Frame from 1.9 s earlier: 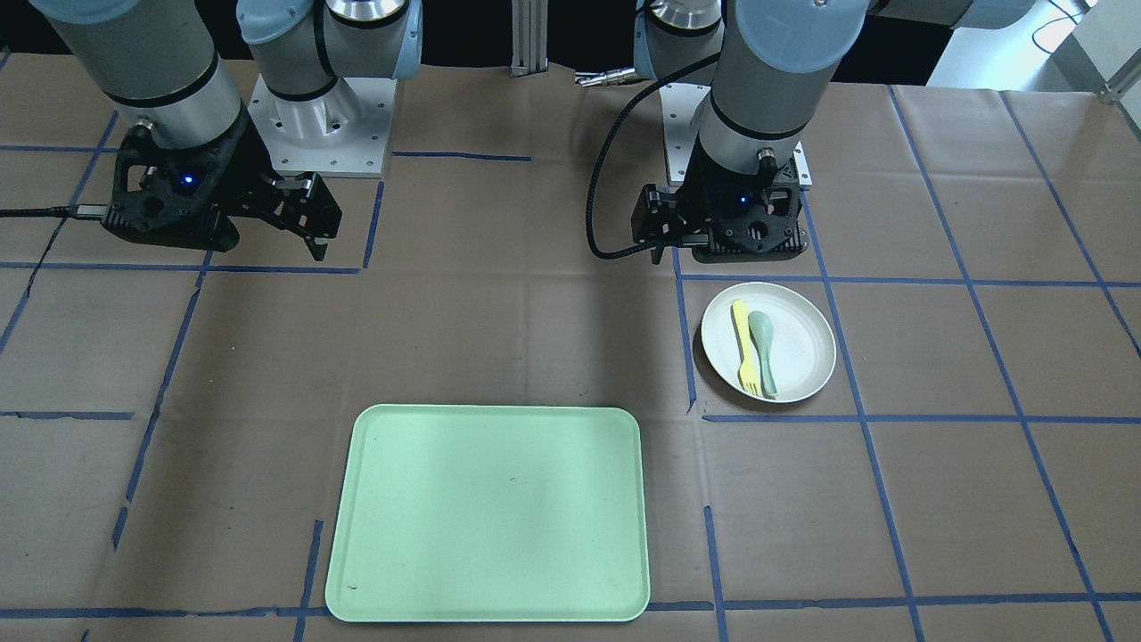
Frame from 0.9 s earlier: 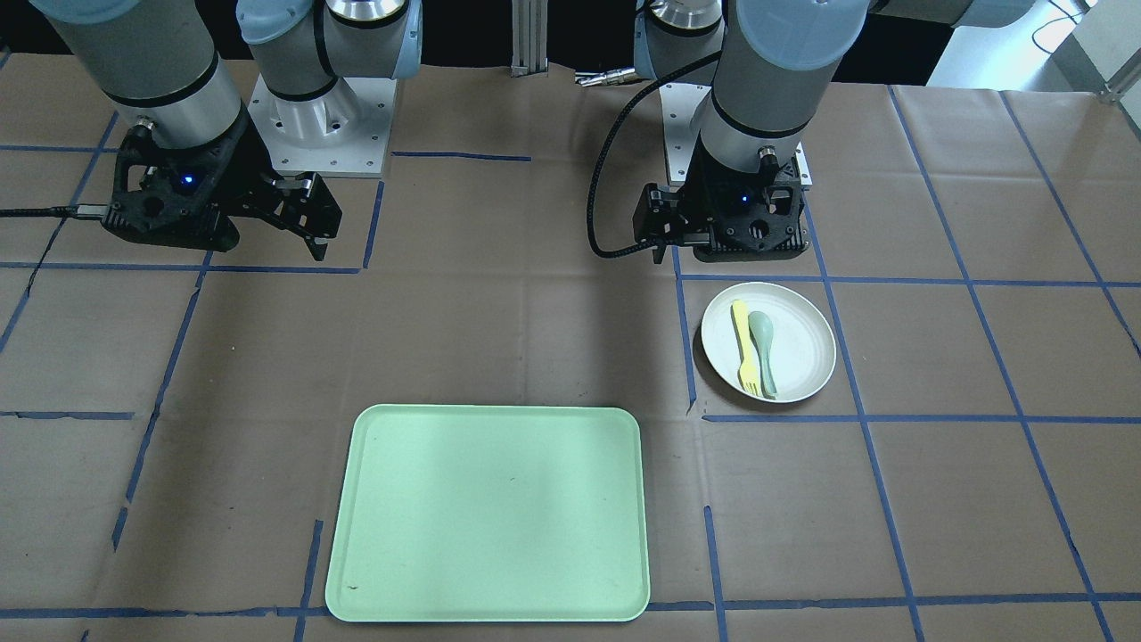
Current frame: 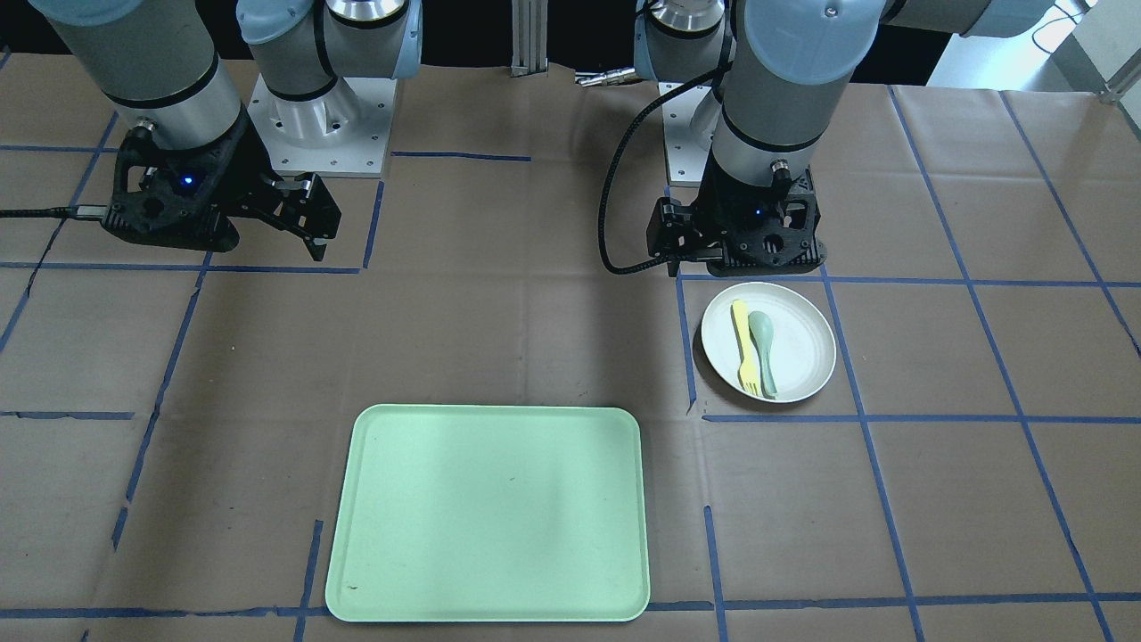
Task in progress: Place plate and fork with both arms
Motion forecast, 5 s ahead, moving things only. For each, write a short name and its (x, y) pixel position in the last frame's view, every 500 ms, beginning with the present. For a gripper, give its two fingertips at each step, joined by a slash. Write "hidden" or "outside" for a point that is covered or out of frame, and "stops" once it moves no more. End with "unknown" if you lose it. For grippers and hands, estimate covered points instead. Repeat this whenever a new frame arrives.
white round plate: (768, 342) (768, 342) (768, 342) (768, 342) (768, 342) (768, 342) (767, 342) (766, 342) (756, 346) (740, 352) (708, 364)
yellow plastic fork: (745, 348) (745, 348) (745, 348) (745, 348) (745, 348) (745, 348) (745, 348) (744, 348) (735, 352) (720, 360) (688, 373)
grey-green plastic spoon: (763, 350) (763, 350) (763, 350) (763, 350) (763, 350) (763, 350) (762, 350) (762, 350) (753, 353) (736, 359) (705, 371)
robot's left gripper: (756, 267)/(675, 270) (761, 269)/(680, 274) (780, 284)/(703, 285) (834, 299)/(763, 293) (853, 322)/(791, 309) (853, 339)/(798, 328) (853, 358)/(802, 349) (835, 353)/(810, 349) (821, 351)/(814, 350) (816, 353)/(815, 352) (775, 363)/(773, 363)

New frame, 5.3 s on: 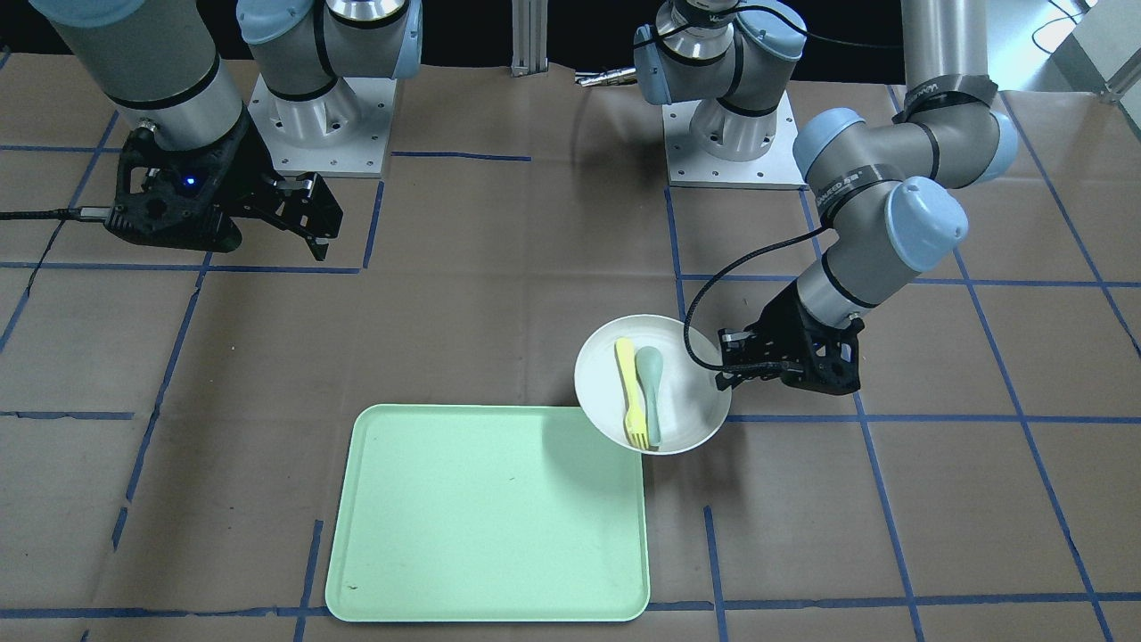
white round plate: (653, 383) (603, 422) (553, 460) (510, 495) (511, 501) stops
yellow plastic fork: (631, 394) (582, 431) (533, 467) (490, 500) (490, 506) stops
grey-green plastic spoon: (651, 391) (602, 428) (554, 466) (512, 500) (512, 506) stops
robot's left gripper: (722, 385)/(720, 385) (626, 447)/(624, 446) (586, 485)/(584, 485) (584, 502)/(582, 501) (587, 512)/(584, 511) (593, 515)/(576, 512) (631, 474)/(565, 463) (717, 306)/(642, 299) (756, 185)/(677, 180) (760, 173)/(681, 168) (762, 172)/(684, 169)
robot's right gripper: (320, 258)/(233, 250) (320, 258)/(233, 250) (320, 258)/(233, 250) (320, 258)/(233, 250) (320, 258)/(233, 250) (320, 259)/(233, 250) (320, 259)/(233, 250) (320, 258)/(233, 250) (314, 264)/(225, 255) (353, 301)/(262, 290) (462, 397)/(370, 385)

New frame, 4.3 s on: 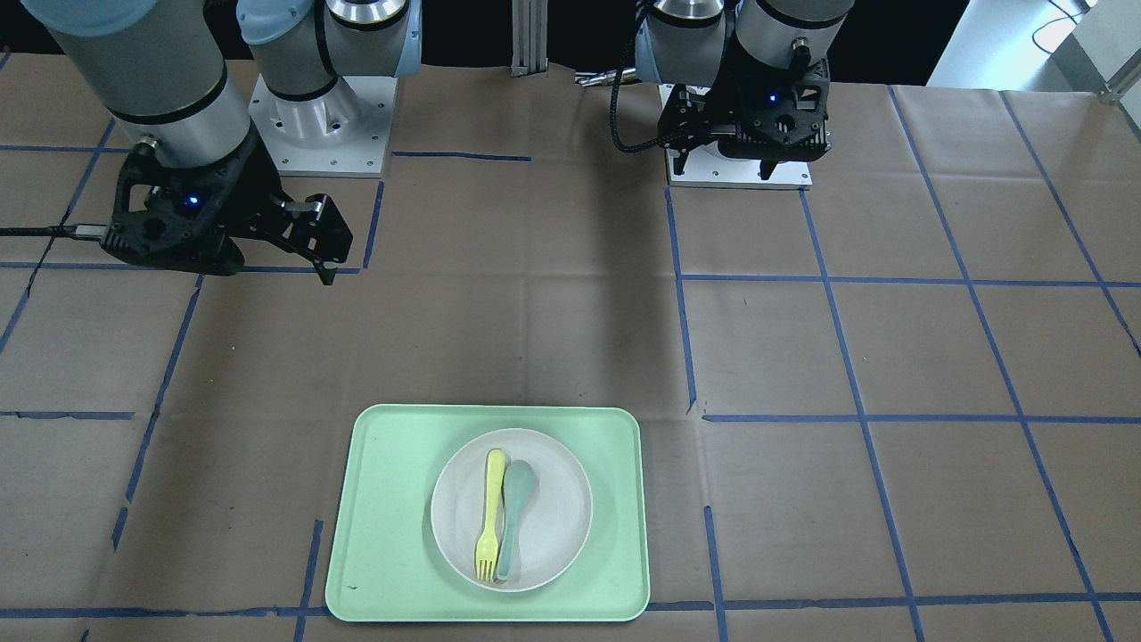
robot's right gripper: (326, 281)/(237, 270) (415, 358)/(323, 346) (520, 434)/(431, 427) (523, 448)/(442, 449) (522, 481)/(450, 480) (515, 492)/(460, 491) (501, 496)/(463, 495) (504, 505)/(466, 504) stops

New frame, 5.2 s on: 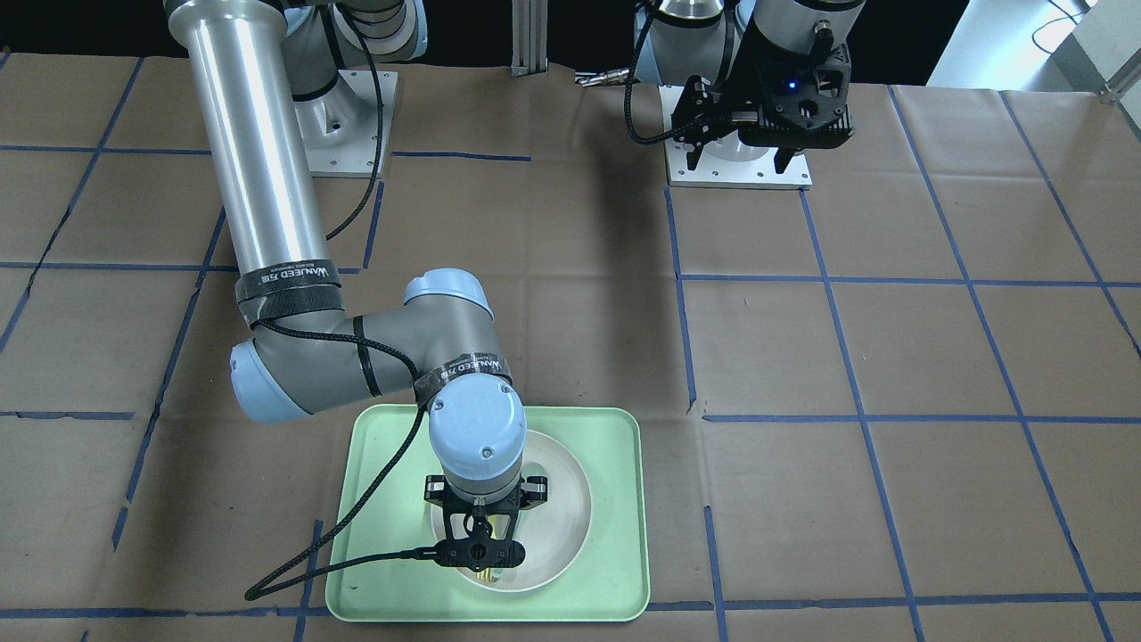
yellow plastic fork: (490, 515) (490, 517) (489, 519) (480, 519) (413, 508) (372, 503) (369, 509) stops
robot's right gripper: (505, 508)/(474, 507) (501, 511)/(479, 510) (496, 513)/(483, 513) (498, 511)/(484, 511) (450, 499)/(435, 498) (372, 496)/(358, 495) (381, 507)/(368, 506) (389, 507)/(374, 506) (399, 503)/(335, 501) (345, 431)/(260, 434) (307, 295)/(215, 298)

